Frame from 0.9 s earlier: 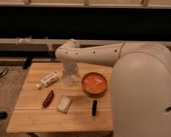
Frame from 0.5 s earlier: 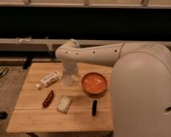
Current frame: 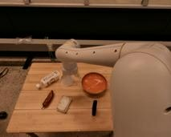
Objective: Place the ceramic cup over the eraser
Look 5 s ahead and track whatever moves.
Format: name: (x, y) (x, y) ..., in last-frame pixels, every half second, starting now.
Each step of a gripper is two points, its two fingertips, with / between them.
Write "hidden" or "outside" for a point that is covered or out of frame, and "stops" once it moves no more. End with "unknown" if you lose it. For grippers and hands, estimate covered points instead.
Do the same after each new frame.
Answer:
robot's right gripper: (61, 80)/(80, 78) (61, 80)/(80, 78) (61, 80)/(80, 78) (61, 80)/(79, 77) (57, 76)/(75, 73) (57, 76)/(74, 72) (57, 74)/(73, 70) (57, 75)/(73, 71) (57, 75)/(73, 72) (59, 76)/(72, 74) (63, 76)/(68, 75)

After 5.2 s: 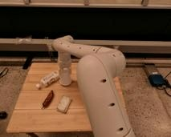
white ceramic cup: (65, 77) (63, 73) (66, 79) (74, 90) (84, 92) (91, 98) (93, 104) (93, 108) (94, 110) (92, 109) (90, 108)
robot's right gripper: (64, 74)/(66, 74) (63, 70)/(64, 70) (66, 76)/(67, 76) (73, 86)/(75, 86) (84, 87)/(86, 87) (91, 92)/(92, 92) (93, 98)/(94, 98) (91, 103)/(95, 102) (86, 106)/(102, 104) (81, 105)/(102, 103) (81, 103)/(102, 101)

